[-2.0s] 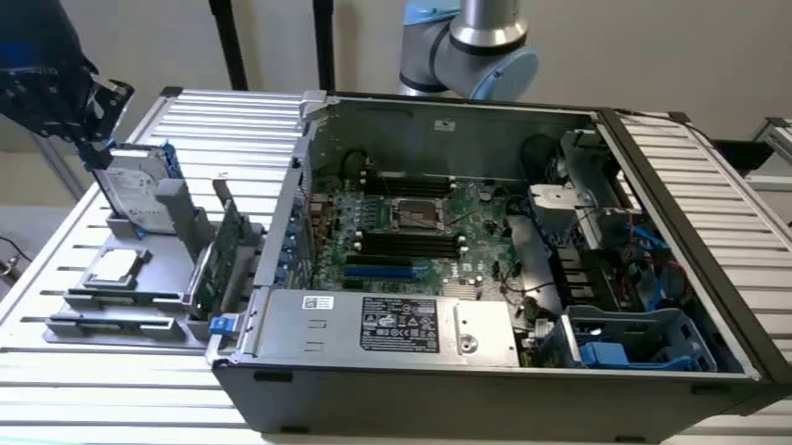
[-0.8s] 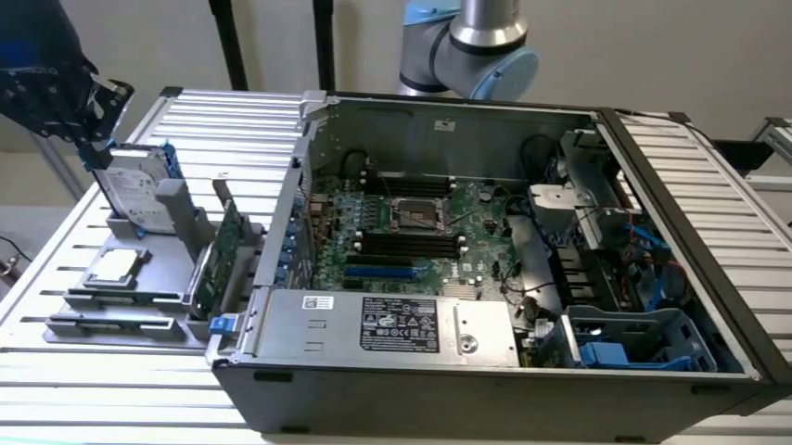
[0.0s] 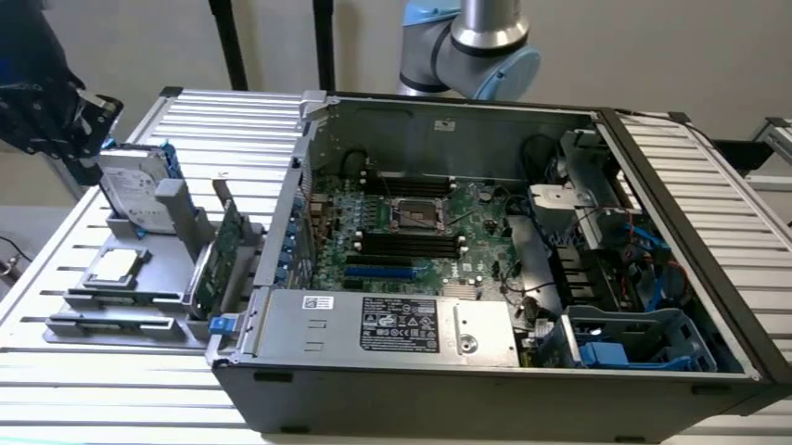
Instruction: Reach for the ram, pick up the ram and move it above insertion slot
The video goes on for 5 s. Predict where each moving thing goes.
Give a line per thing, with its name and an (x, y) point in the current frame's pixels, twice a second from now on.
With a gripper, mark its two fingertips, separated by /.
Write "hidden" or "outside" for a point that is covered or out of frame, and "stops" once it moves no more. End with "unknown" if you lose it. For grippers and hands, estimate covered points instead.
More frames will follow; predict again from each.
gripper: (97, 177)/(97, 177) (88, 194)/(87, 194) (79, 212)/(78, 212) (77, 218)/(76, 218) (76, 220)/(75, 220) stops

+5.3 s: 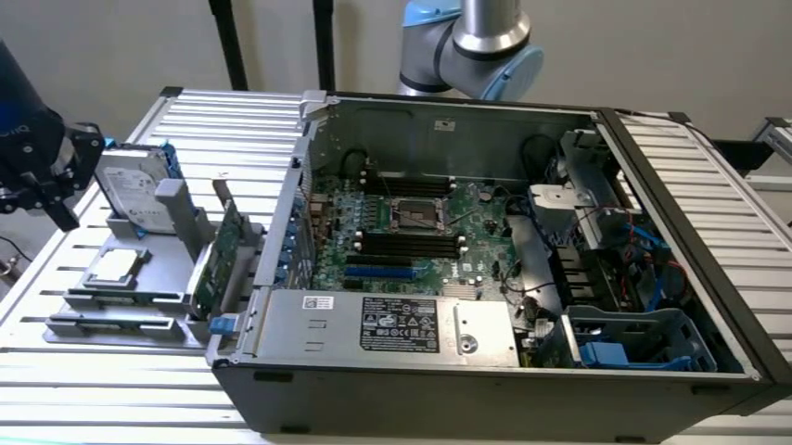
gripper: (73, 225)/(72, 225) (72, 226)/(72, 226) (72, 227)/(71, 227) (72, 228)/(71, 228) (72, 229)/(71, 229) (71, 229)/(71, 230) (71, 230)/(71, 231) (71, 231)/(71, 232) (71, 233)/(70, 233) (71, 233)/(70, 234) (75, 230)/(65, 241)

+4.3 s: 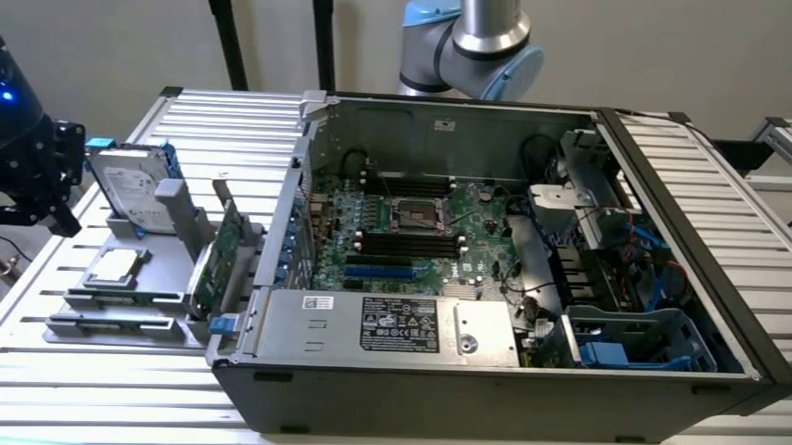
gripper: (71, 233)/(70, 234) (74, 231)/(67, 238) (78, 231)/(63, 247) (80, 241)/(65, 258) (81, 252)/(67, 269) (84, 259)/(70, 276) (88, 265)/(75, 282) (92, 271)/(79, 288) (95, 277)/(82, 294) (98, 283)/(86, 299) (101, 288)/(90, 305)

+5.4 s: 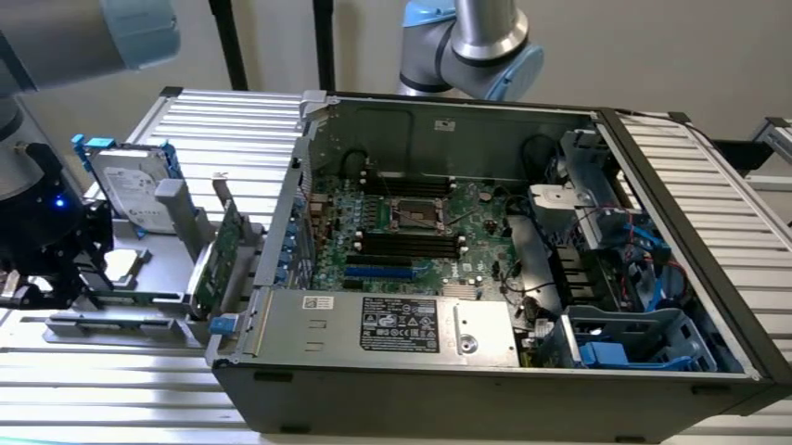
gripper: (104, 293)/(92, 309) (106, 297)/(95, 314) (107, 302)/(97, 318) (108, 306)/(98, 322) (109, 309)/(99, 326) (110, 312)/(101, 329) (113, 313)/(104, 330) (115, 316)/(107, 333) (118, 319)/(109, 336) stops

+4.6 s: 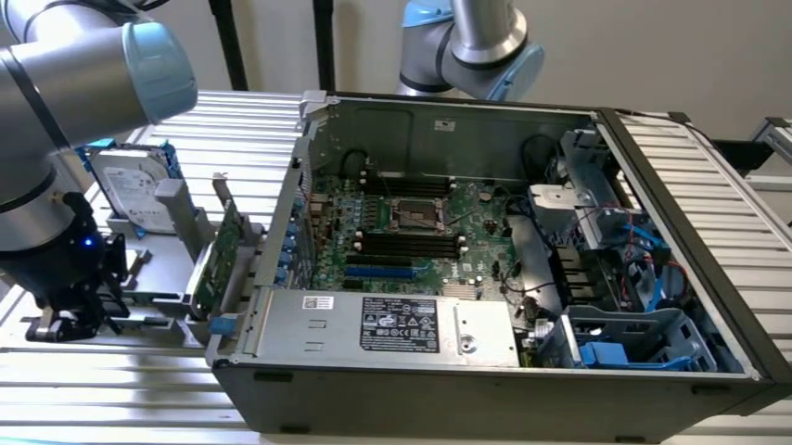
green RAM stick: (113, 326) (113, 326) (113, 326) (113, 326) (113, 326) (112, 325) (107, 321) (103, 317) (98, 312) (92, 303) (85, 292)
gripper: (119, 321)/(111, 338) (120, 321)/(111, 338) (118, 326)/(114, 334) (116, 329)/(115, 331) (116, 329)/(115, 331) (116, 328)/(115, 330) (114, 326)/(113, 328) (112, 323)/(111, 325) (109, 318)/(108, 320) (102, 308)/(100, 310) (94, 297)/(92, 299)

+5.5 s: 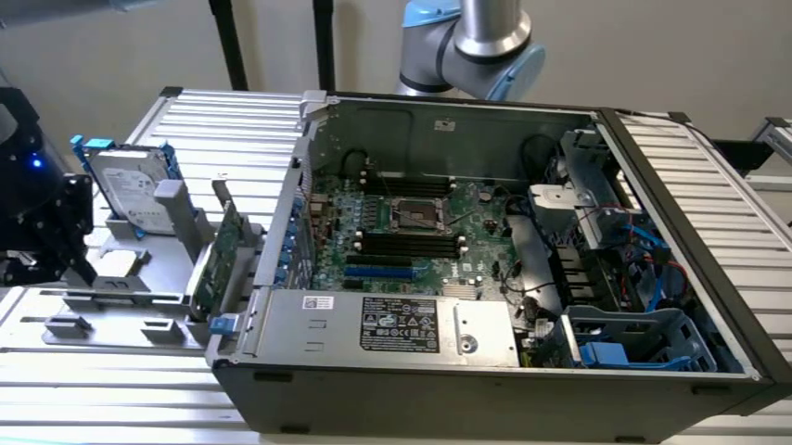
green RAM stick: (79, 281) (78, 269) (82, 255) (92, 242) (104, 229) (119, 215) (139, 208) (163, 204) (186, 200) (210, 196) (224, 194)
gripper: (87, 284)/(86, 286) (84, 270)/(83, 272) (90, 256)/(88, 258) (103, 243)/(102, 245) (120, 229)/(118, 231) (137, 214)/(136, 217) (158, 203)/(157, 205) (184, 197)/(183, 199) (211, 193)/(210, 195) (238, 191)/(237, 193) (266, 191)/(265, 193)

